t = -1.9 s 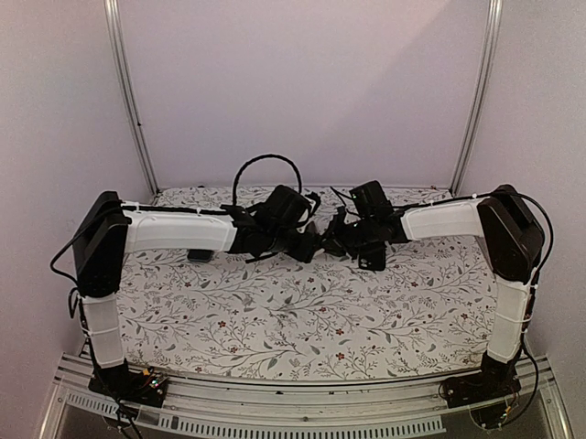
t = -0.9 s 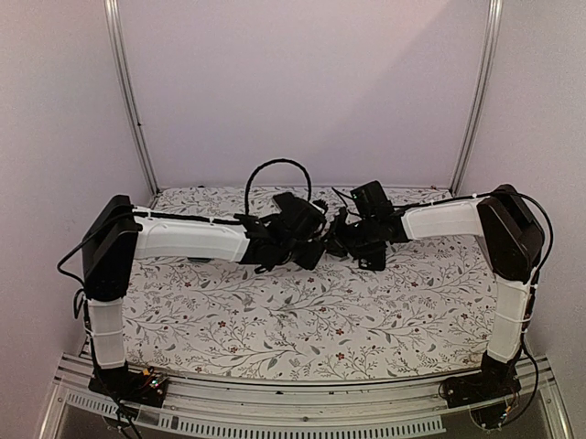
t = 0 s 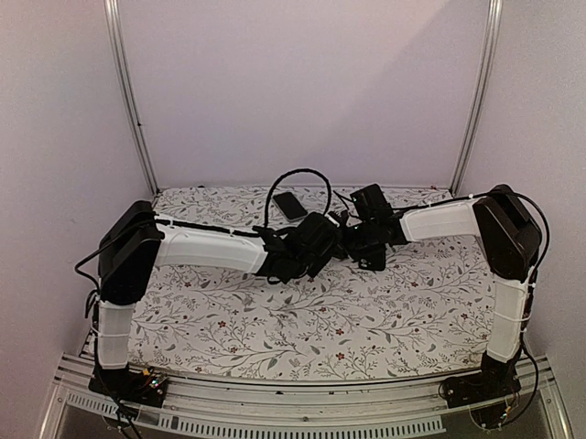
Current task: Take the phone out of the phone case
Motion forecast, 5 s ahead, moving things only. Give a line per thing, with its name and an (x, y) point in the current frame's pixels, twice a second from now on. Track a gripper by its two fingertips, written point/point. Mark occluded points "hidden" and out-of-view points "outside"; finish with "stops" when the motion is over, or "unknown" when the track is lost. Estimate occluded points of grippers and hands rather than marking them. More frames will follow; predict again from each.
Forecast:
black phone: (318, 259) (320, 261) (311, 253) (301, 246) (293, 231) (285, 228) (282, 226) (282, 228) (282, 229) (279, 231) (273, 238)
pale pink phone case: hidden hidden hidden (307, 243) (315, 241) (347, 238) (398, 236) (403, 245) (405, 252) stops
robot's left gripper: (303, 240)/(316, 251) (311, 245)/(312, 246) (307, 246)/(309, 247) (298, 231)/(299, 231) (294, 221)/(295, 222) (283, 212)/(284, 213) (282, 213)/(284, 214) (283, 216)/(284, 216) (281, 217)/(283, 217) (280, 218)/(281, 218) (268, 224)/(269, 224)
robot's right gripper: (316, 249)/(318, 250) (314, 247)/(316, 249) (311, 249)/(313, 251) (310, 245)/(311, 247) (317, 247)/(318, 249) (354, 242)/(355, 244) (404, 240)/(405, 242) (411, 246)/(413, 249) (410, 248)/(417, 257) (414, 243)/(428, 257) (410, 228)/(429, 245)

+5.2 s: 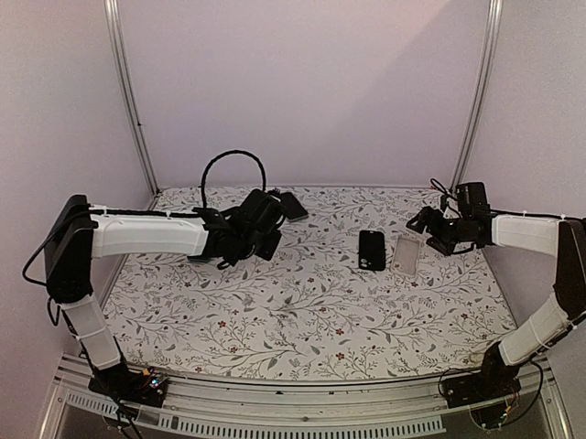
black phone: (268, 242) (266, 249) (266, 265) (265, 264) (264, 262) (262, 260) (257, 257) stops
robot's left gripper: (262, 232)/(263, 233) (257, 240)/(258, 240) (255, 259)/(259, 262) (255, 269)/(260, 272) (247, 270)/(253, 274) (259, 250)/(273, 256) (274, 212)/(294, 216) (269, 204)/(284, 203) (266, 212)/(280, 209) (270, 210)/(282, 204) (273, 217)/(283, 209)
robot's right gripper: (407, 224)/(427, 241) (406, 225)/(426, 242) (405, 226)/(425, 243) (403, 227)/(424, 244) (400, 227)/(421, 244) (391, 221)/(413, 236) (367, 211)/(392, 222) (363, 215)/(389, 224) (344, 198)/(368, 206) (313, 190)/(329, 195) (309, 210)/(319, 214)

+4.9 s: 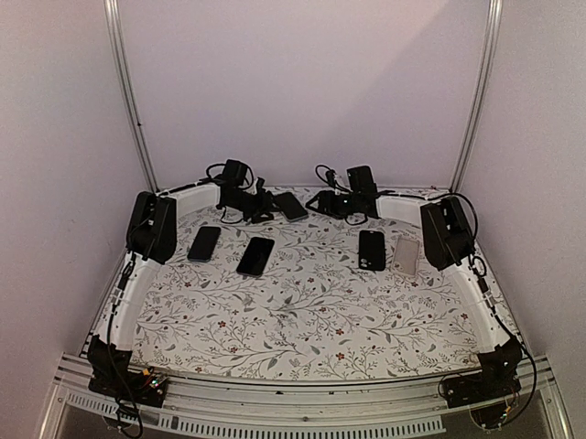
phone in light blue case: (290, 206) (290, 206) (291, 206) (292, 206) (292, 206) (293, 206) (295, 207) (296, 208) (295, 208) (297, 209) (302, 219)
robot's left gripper: (272, 216)/(282, 209) (279, 217)/(287, 208) (281, 216)/(288, 206) (283, 214)/(289, 204) (286, 215)/(291, 205) (290, 217)/(296, 207) (282, 212)/(289, 202) (280, 213)/(287, 204) (282, 215)/(290, 206) (285, 218)/(292, 208) (293, 231)/(300, 222)
robot's right gripper: (308, 205)/(319, 209) (308, 206)/(317, 212) (308, 204)/(316, 211) (307, 202)/(313, 210) (304, 203)/(310, 210) (303, 206)/(309, 212) (305, 206)/(315, 211) (302, 208)/(313, 214) (295, 210)/(308, 216) (297, 211)/(309, 218) (305, 220)/(318, 227)

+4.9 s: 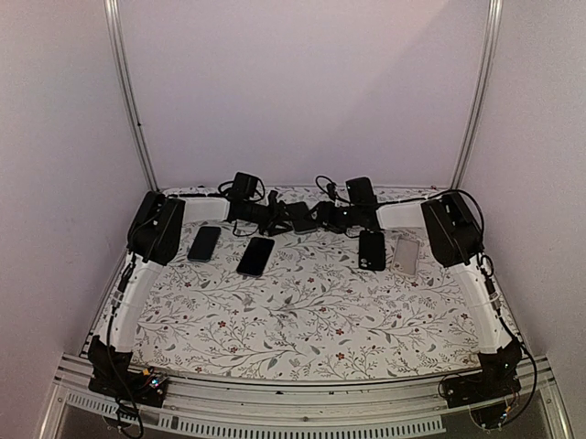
phone in light blue case: (301, 218) (305, 230) (309, 242) (309, 243) (308, 243) (307, 243) (308, 245) (309, 250) stops
robot's left gripper: (291, 228)/(299, 219) (298, 252)/(308, 243) (286, 256)/(297, 247) (262, 259)/(273, 250) (259, 254)/(271, 245) (253, 242)/(264, 233) (255, 236)/(266, 226) (273, 243)/(283, 232) (290, 250)/(300, 239) (297, 247)/(301, 243) (300, 241)/(301, 240)
robot's right gripper: (304, 218)/(316, 225) (311, 240)/(325, 247) (314, 246)/(336, 252) (296, 249)/(326, 248) (294, 254)/(326, 247) (297, 254)/(323, 247) (296, 254)/(322, 248) (302, 261)/(327, 256) (300, 266)/(324, 263) stops

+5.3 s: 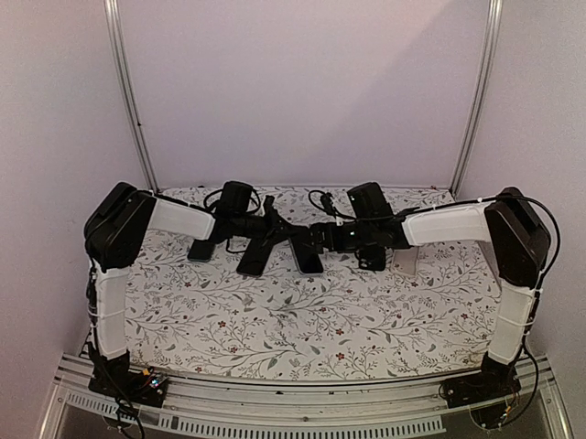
phone in light blue case: (306, 251) (291, 234) (282, 231) (273, 228) (272, 225) (270, 221) (268, 214) (266, 203) (265, 196) (263, 198) (260, 196)
robot's left gripper: (295, 233)/(296, 231) (273, 218)/(274, 216) (262, 217)/(262, 214) (262, 210)/(262, 208) (261, 208)/(261, 206) (259, 204)/(259, 201) (259, 198)/(258, 196) (259, 191)/(258, 188) (266, 186)/(264, 183) (264, 183)/(263, 180) (258, 182)/(257, 179)
robot's right gripper: (298, 245)/(323, 246) (297, 239)/(316, 243) (301, 242)/(313, 252) (299, 238)/(304, 247) (292, 240)/(294, 245) (291, 238)/(291, 241) (289, 232)/(289, 234) (286, 218)/(286, 220) (284, 212)/(282, 213) (279, 214)/(277, 214) (277, 210)/(276, 211)

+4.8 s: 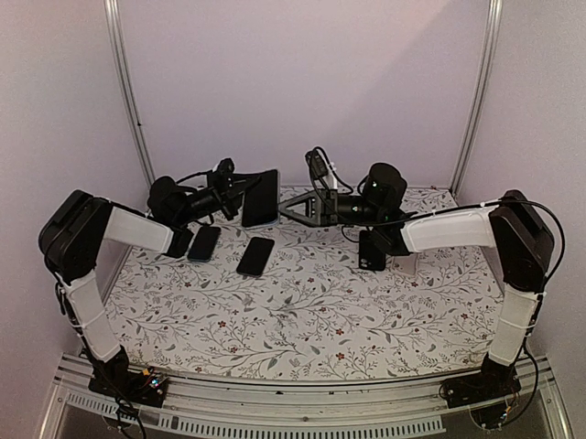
phone in light blue case: (261, 198) (257, 191) (253, 183) (250, 183) (247, 177) (246, 173) (246, 171) (246, 168) (242, 168) (241, 167) (237, 156)
robot's left gripper: (259, 180)/(258, 177) (250, 174)/(248, 171) (247, 166)/(246, 163) (245, 167)/(243, 165) (242, 166)/(240, 164) (246, 161)/(244, 159) (241, 155)/(239, 153) (237, 154)/(235, 151) (228, 153)/(227, 151) (228, 152)/(226, 149) (225, 143)/(223, 141)
robot's right gripper: (279, 209)/(277, 211) (274, 213)/(273, 215) (270, 200)/(268, 201) (268, 202)/(268, 203) (264, 194)/(264, 195) (263, 184)/(263, 183) (263, 183)/(262, 183) (262, 184)/(263, 185) (266, 186)/(266, 189) (267, 185)/(267, 188) (265, 179)/(265, 179)

